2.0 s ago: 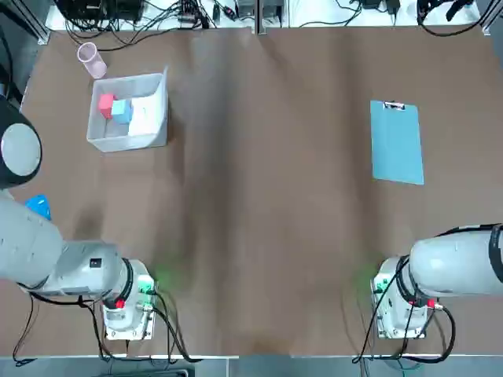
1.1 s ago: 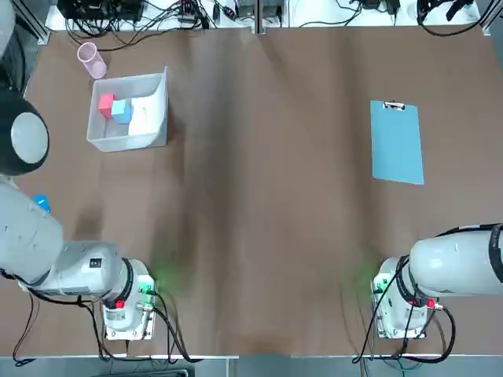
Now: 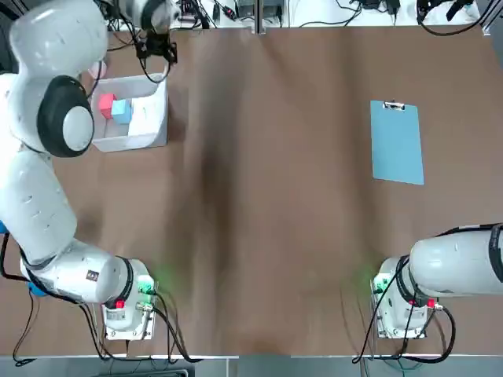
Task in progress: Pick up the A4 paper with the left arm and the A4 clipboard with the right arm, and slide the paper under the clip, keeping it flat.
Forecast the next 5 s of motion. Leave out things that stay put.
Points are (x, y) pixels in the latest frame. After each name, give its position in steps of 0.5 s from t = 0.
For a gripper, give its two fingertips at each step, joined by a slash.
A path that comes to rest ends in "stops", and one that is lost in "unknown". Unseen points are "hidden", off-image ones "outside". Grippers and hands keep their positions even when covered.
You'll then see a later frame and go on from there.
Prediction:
white A4 paper: (151, 109) (151, 109) (150, 109) (149, 108) (144, 101) (138, 84) (137, 76) (138, 74) (144, 70) stops
left gripper: (145, 68)/(171, 67) (149, 79)/(169, 78) (154, 90)/(168, 90) (156, 96)/(164, 96) (148, 80)/(152, 80) (134, 53)/(138, 53) (129, 38)/(133, 38) (125, 33)/(129, 33) stops
right gripper: (420, 21)/(449, 20) (418, 29)/(445, 34) (416, 37)/(442, 48) (414, 46)/(436, 62) (407, 59)/(420, 79) (395, 77)/(402, 97) (390, 90)/(397, 108) (390, 94)/(395, 110) (390, 98)/(395, 113) (390, 101)/(395, 114) (391, 104)/(396, 109)

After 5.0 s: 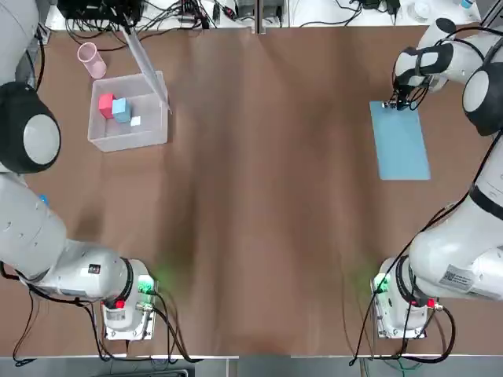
white A4 paper: (146, 68) (140, 63) (139, 60) (139, 52) (139, 49) (140, 47) (143, 46) (145, 46) (147, 44) (154, 42) (168, 41)
blue clipboard: (399, 141) (399, 141) (401, 123) (391, 104) (357, 95) (309, 109) (281, 126) (267, 132) (261, 137) (261, 141) (261, 141)
left gripper: (128, 35)/(131, 33) (122, 33)/(125, 31) (119, 30)/(123, 28) (119, 21)/(123, 20) (122, 20)/(125, 19) (123, 20)/(126, 19) (126, 20)/(129, 19) (127, 21)/(130, 19) (130, 19)/(133, 18) (137, 19)/(140, 17) (153, 20)/(156, 19)
right gripper: (391, 104)/(396, 109) (391, 104)/(396, 109) (387, 100)/(391, 105) (378, 80)/(383, 85) (344, 71)/(348, 75) (299, 82)/(303, 87) (266, 93)/(270, 98) (258, 98)/(262, 103) (254, 101)/(258, 106) (253, 103)/(258, 109) (262, 87)/(270, 99)

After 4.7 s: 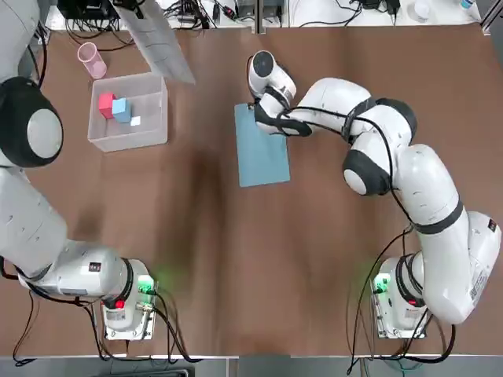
white A4 paper: (156, 41) (176, 41) (196, 41) (220, 52) (244, 79) (254, 106) (258, 115) (261, 115) (263, 114) (259, 111) (259, 112)
left gripper: (140, 19)/(143, 17) (162, 21)/(165, 20) (183, 24)/(187, 22) (213, 41)/(216, 39) (241, 70)/(244, 68) (254, 100)/(257, 98) (260, 117)/(263, 114) (263, 120)/(265, 118) (265, 122)/(267, 120) (261, 120)/(263, 118) (261, 120)/(263, 118)
right gripper: (253, 104)/(258, 110) (268, 76)/(279, 91) (283, 48)/(299, 72) (332, 32)/(355, 47) (381, 26)/(409, 28) (405, 17)/(436, 17) (411, 14)/(443, 13) (415, 14)/(446, 12) stops

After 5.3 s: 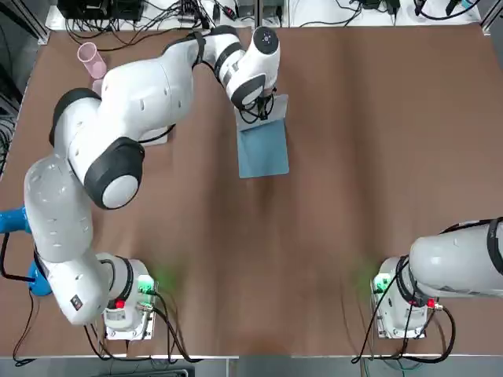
white A4 paper: (261, 112) (261, 112) (261, 122) (261, 132) (262, 142) stops
left gripper: (263, 120)/(265, 118) (262, 120)/(264, 118) (252, 104)/(254, 97) (243, 89)/(245, 77) (233, 73)/(235, 57) outside outside outside outside outside outside

